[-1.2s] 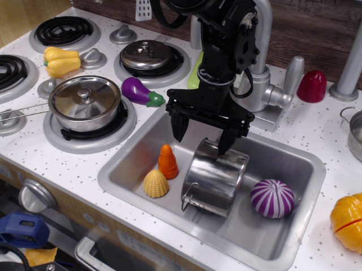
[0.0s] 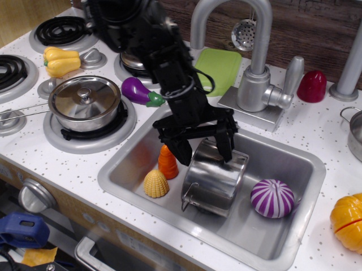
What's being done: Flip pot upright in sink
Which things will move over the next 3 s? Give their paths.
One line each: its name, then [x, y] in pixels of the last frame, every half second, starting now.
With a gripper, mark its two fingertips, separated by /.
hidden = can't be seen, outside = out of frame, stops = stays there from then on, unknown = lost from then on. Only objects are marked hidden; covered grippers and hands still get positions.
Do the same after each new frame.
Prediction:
steel pot with two handles: [215, 177] [220, 177] [221, 175] [221, 177] [210, 182] [194, 180] [193, 177]
black robot gripper: [186, 165]/[228, 161] [195, 168]/[231, 153] [200, 170]/[230, 148] [208, 170]/[230, 157] [218, 169]/[230, 167] [217, 176]/[228, 174] [224, 186]/[234, 186]

